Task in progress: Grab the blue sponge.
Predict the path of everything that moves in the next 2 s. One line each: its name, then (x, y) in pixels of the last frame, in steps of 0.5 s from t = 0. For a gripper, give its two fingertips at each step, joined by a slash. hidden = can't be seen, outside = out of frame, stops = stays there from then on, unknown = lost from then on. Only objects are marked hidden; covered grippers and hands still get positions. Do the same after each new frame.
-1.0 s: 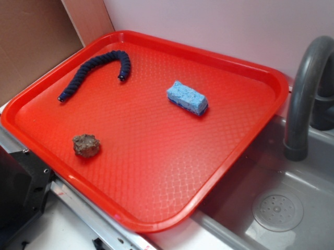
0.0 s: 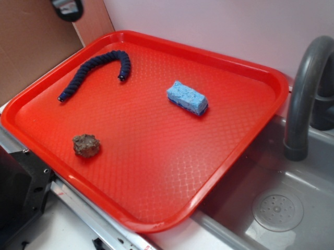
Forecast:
blue sponge: (187, 98) (187, 98) (187, 98) (178, 91) (169, 84)
robot's right gripper: outside/(87, 11) (169, 24)/(148, 55) (190, 69)/(166, 93) (203, 95)/(181, 118) (189, 92)/(179, 110)

